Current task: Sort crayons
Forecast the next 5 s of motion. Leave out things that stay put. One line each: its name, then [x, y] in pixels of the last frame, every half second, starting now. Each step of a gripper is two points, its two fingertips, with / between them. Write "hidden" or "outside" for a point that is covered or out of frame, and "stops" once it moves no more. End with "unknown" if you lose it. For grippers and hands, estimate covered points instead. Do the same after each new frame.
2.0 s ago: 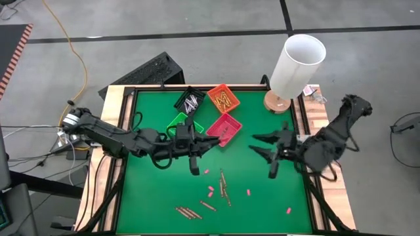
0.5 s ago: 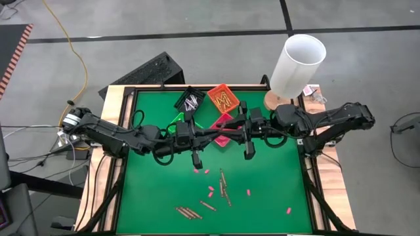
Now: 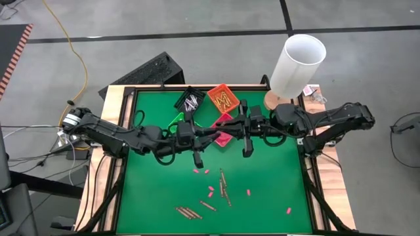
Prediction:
pink crayon: [221, 127] [223, 114] hidden hidden hidden hidden [224, 130] stops
robot's left gripper: [220, 130]/[220, 133] [201, 124]/[206, 133] [184, 124]/[190, 132] [181, 125]/[187, 133] [180, 125]/[186, 134] [180, 126]/[186, 134] [178, 142]/[183, 150] [177, 150]/[182, 158] [169, 153]/[173, 160] [153, 140]/[157, 147] [154, 140]/[157, 147]
robot's right gripper: [216, 125]/[216, 125] [220, 112]/[220, 112] [220, 120]/[220, 120] [225, 129]/[225, 129] [226, 132]/[225, 130] [222, 128]/[221, 122] [246, 139]/[249, 132] [245, 168]/[250, 162] [224, 175]/[229, 170] stops

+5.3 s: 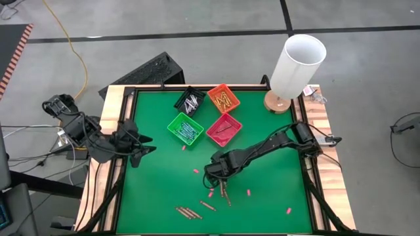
robot's left gripper: [153, 140]/[156, 148] [152, 140]/[155, 147] [151, 139]/[155, 147] [151, 139]/[155, 147] [148, 136]/[151, 144] [146, 130]/[148, 138] [145, 123]/[148, 130] [144, 117]/[148, 124] stops
robot's right gripper: [222, 173]/[225, 170] [220, 172]/[223, 169] [221, 175]/[224, 173] [223, 175]/[223, 175] [217, 167]/[217, 167] [215, 131]/[215, 131] [226, 123]/[226, 123] [225, 131]/[225, 131] [222, 136]/[222, 136] [222, 138]/[221, 136] [222, 130]/[221, 127]

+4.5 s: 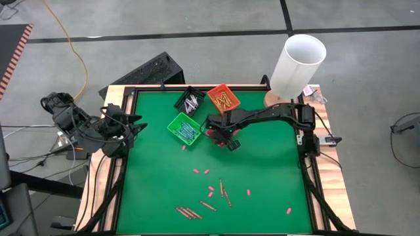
robot's left gripper: [143, 117]/[148, 124] [143, 117]/[148, 124] [143, 119]/[148, 126] [142, 123]/[145, 130] [139, 118]/[143, 125] [139, 119]/[142, 126] [139, 118]/[142, 125] [138, 117]/[142, 124] [139, 118]/[142, 125] [139, 123]/[142, 130] [133, 135]/[135, 141]
robot's right gripper: [222, 138]/[221, 136] [222, 130]/[221, 127] [219, 152]/[221, 149] [227, 192]/[230, 189] [225, 198]/[231, 191] [227, 199]/[233, 192] [229, 196]/[232, 193] [233, 190]/[233, 190] [235, 156]/[235, 156] [238, 120]/[238, 120] [234, 106]/[234, 106]

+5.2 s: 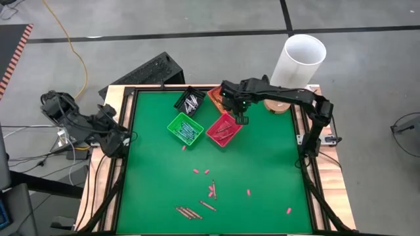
robot's left gripper: [129, 131]/[132, 137] [127, 122]/[128, 127] [130, 127]/[132, 132] [131, 127]/[132, 131] [131, 126]/[132, 131] [131, 126]/[131, 131] [131, 125]/[132, 130] [130, 127]/[131, 133] [131, 128]/[131, 133] stops
robot's right gripper: [236, 109]/[236, 109] [237, 114]/[237, 114] [229, 119]/[229, 119] [225, 132]/[225, 132] [225, 133]/[224, 133] [224, 133]/[223, 130] [224, 133]/[224, 128] [238, 162]/[240, 158] [264, 186]/[268, 183] [223, 190]/[226, 187] [213, 189]/[216, 186]

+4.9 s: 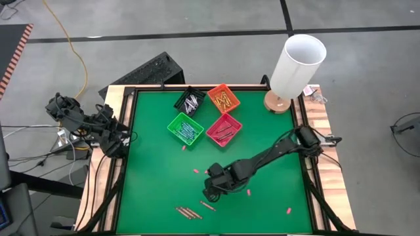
pink crayon: hidden [214, 189] [214, 189] [218, 189] [221, 187] [219, 177] [222, 155] [225, 133] [226, 120] hidden hidden
robot's left gripper: [131, 130]/[130, 136] [130, 131]/[130, 137] [130, 131]/[130, 137] [130, 131]/[130, 137] [130, 130]/[130, 137] [130, 130]/[130, 137] [131, 128]/[131, 135] [130, 126]/[131, 132] [130, 124]/[131, 130] [130, 121]/[132, 127] [130, 120]/[132, 125]
robot's right gripper: [213, 190]/[217, 187] [212, 183]/[216, 181] [212, 183]/[216, 180] [217, 185]/[220, 183] [223, 185]/[223, 185] [215, 172]/[215, 172] [220, 129]/[220, 129] [225, 111]/[225, 111] [225, 109]/[225, 109] [224, 119]/[224, 119] [222, 134]/[222, 134]

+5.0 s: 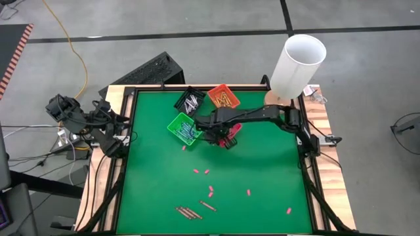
robot's left gripper: [130, 120]/[132, 125] [130, 120]/[132, 125] [130, 120]/[132, 125] [130, 120]/[132, 126] [130, 126]/[131, 132] [130, 128]/[130, 134] [129, 129]/[130, 135] stops
robot's right gripper: [222, 134]/[222, 134] [223, 133]/[222, 131] [229, 133]/[227, 129] [207, 143]/[207, 139] [198, 191]/[199, 185] [198, 215]/[199, 209] [205, 210]/[206, 204] [203, 206]/[205, 197] [206, 207]/[208, 200] [207, 202]/[207, 202] [204, 172]/[204, 172]

